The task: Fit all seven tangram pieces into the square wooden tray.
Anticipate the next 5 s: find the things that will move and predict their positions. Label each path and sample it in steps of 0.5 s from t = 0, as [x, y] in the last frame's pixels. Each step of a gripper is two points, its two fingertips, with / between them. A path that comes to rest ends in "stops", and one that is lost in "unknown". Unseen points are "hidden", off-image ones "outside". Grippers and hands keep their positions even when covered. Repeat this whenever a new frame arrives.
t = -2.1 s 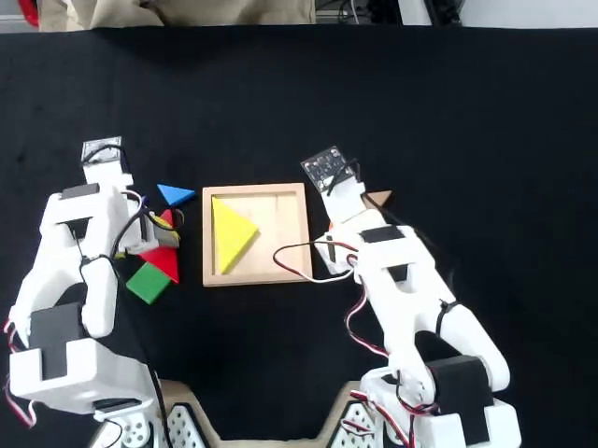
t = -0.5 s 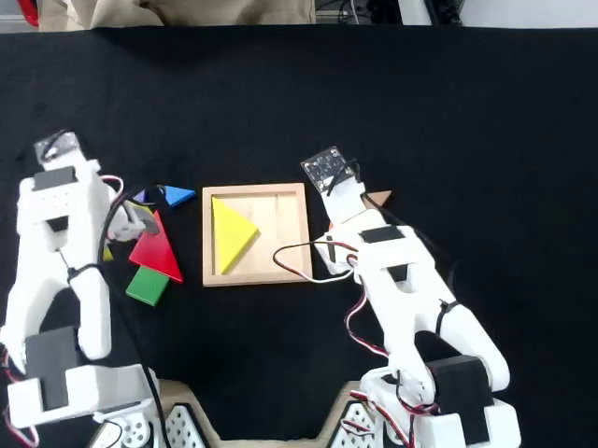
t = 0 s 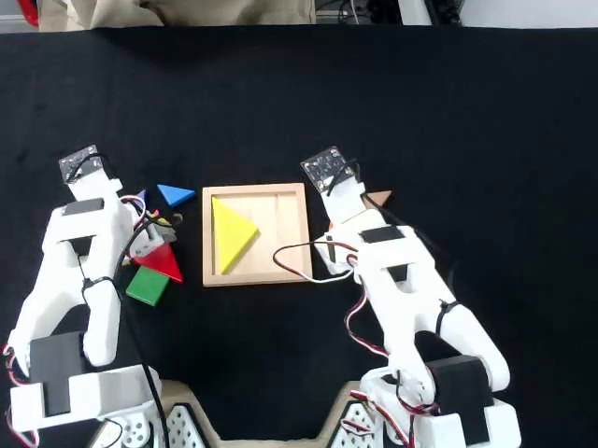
large red triangle: [156, 249] [156, 249] [156, 249] [156, 248] [158, 244] [161, 239] [163, 238] [163, 240] [163, 241] [160, 241] [157, 242]
left gripper: [125, 260]/[170, 228] [125, 260]/[168, 229] [124, 259]/[169, 225] [124, 257]/[168, 224] [125, 249]/[167, 219] [128, 232]/[172, 211] [130, 222]/[188, 217] [128, 236]/[185, 225] [127, 241]/[184, 228] [126, 238]/[181, 226] [124, 233]/[175, 222]

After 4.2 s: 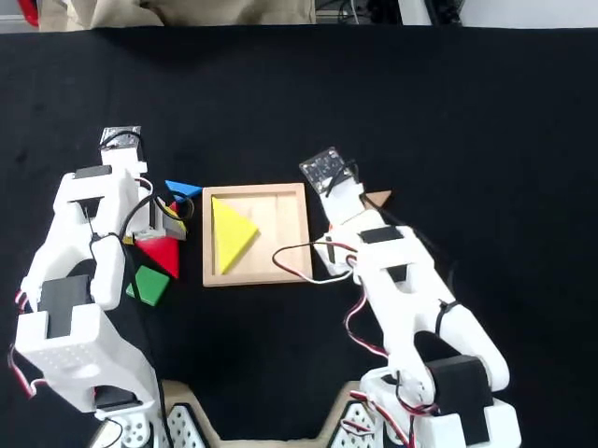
left gripper: [127, 241]/[184, 228] [125, 236]/[178, 224] [124, 231]/[173, 221] [111, 229]/[156, 217] [61, 250]/[97, 231] [38, 315]/[61, 299] [38, 317]/[59, 304] [39, 319]/[58, 309] stops
right gripper: [355, 263]/[374, 254] [355, 264]/[373, 254] [354, 264]/[373, 255] [345, 263]/[364, 252] [285, 256]/[304, 242] [178, 255]/[199, 239] [155, 259]/[181, 241] [131, 262]/[162, 244] [125, 267]/[164, 242] [125, 261]/[165, 237] [130, 256]/[163, 235]

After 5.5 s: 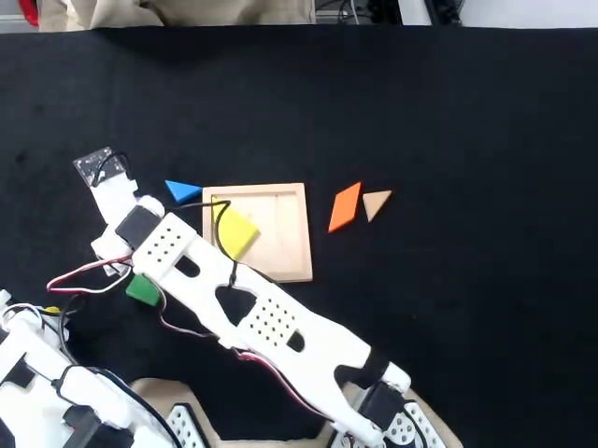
large red triangle: hidden hidden hidden hidden [222, 217] [237, 224] [256, 231] [275, 239] [274, 241] [272, 244] [265, 249]
right gripper: [134, 256]/[163, 236] [143, 246]/[173, 228] [152, 233]/[182, 215] [161, 201]/[192, 186] [191, 221]/[221, 206] [215, 230]/[246, 219] [235, 233]/[268, 227] [256, 235]/[290, 235] [255, 237]/[289, 238] [250, 240]/[284, 243] [245, 242]/[276, 252]

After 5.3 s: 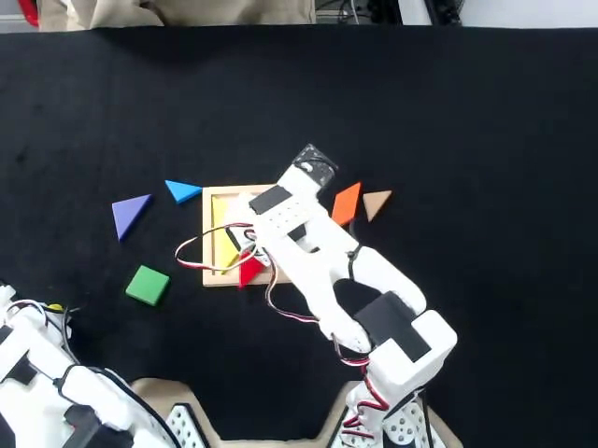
large red triangle: [263, 252] [263, 268] [263, 268] [263, 268] [263, 268] [263, 268] [263, 268] [261, 262] [257, 252] stops
square wooden tray: [256, 234] [260, 247] [260, 247] [260, 247] [260, 247] [260, 247] [260, 247] [261, 245] [260, 239] stops
left gripper: [43, 316]/[62, 308] [43, 316]/[62, 308] [47, 311]/[64, 301] [159, 287]/[177, 290] [236, 291]/[254, 301] [254, 299]/[270, 309] [249, 298]/[263, 307] [249, 292]/[265, 302] [235, 274]/[251, 281] [190, 244]/[207, 247] [160, 245]/[178, 242]
right gripper: [243, 243]/[272, 259] [241, 258]/[275, 273] [287, 208]/[320, 222] [344, 207]/[377, 211] [374, 209]/[405, 209] [378, 211]/[408, 211] [378, 212]/[408, 212] [378, 212]/[408, 212] [378, 212]/[408, 212] [366, 208]/[391, 205] [307, 224]/[327, 216]

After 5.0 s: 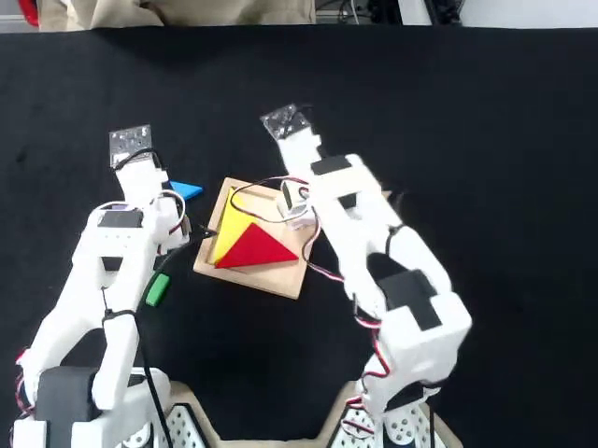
large red triangle: [256, 250] [253, 256] [252, 258] [251, 258] [251, 259] [255, 263] [255, 264] stops
left gripper: [160, 245]/[178, 242] [167, 249]/[185, 245] [165, 251]/[183, 247] [145, 252]/[161, 244] [107, 258]/[119, 245] [108, 258]/[119, 245] [110, 258]/[121, 245] stops
right gripper: [307, 224]/[327, 216] [289, 252]/[306, 241] [277, 237]/[294, 225] [260, 239]/[278, 226] [249, 243]/[267, 230] [253, 248]/[271, 235] [255, 240]/[273, 228] [257, 232]/[275, 221] [262, 237]/[279, 225] [266, 244]/[284, 233] [292, 236]/[310, 226]

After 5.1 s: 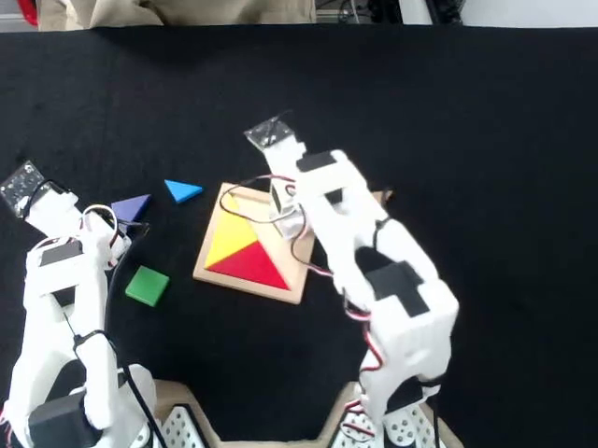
large red triangle: [250, 266] [253, 261] [256, 257] [259, 253] stops
square wooden tray: [258, 243] [261, 238] [261, 234] [261, 230] stops
orange parallelogram: hidden [345, 207] [345, 207] [345, 207] [345, 207] [344, 205] [349, 203] [343, 200] [348, 194] [363, 220] [365, 234]
right gripper: [298, 233]/[317, 224] [295, 212]/[314, 203] [311, 213]/[332, 203] [326, 215]/[350, 204] [335, 214]/[364, 203] [329, 203]/[360, 194] [332, 203]/[358, 196] [329, 198]/[355, 191] [334, 191]/[361, 185] [349, 218]/[375, 209] [351, 234]/[377, 223]

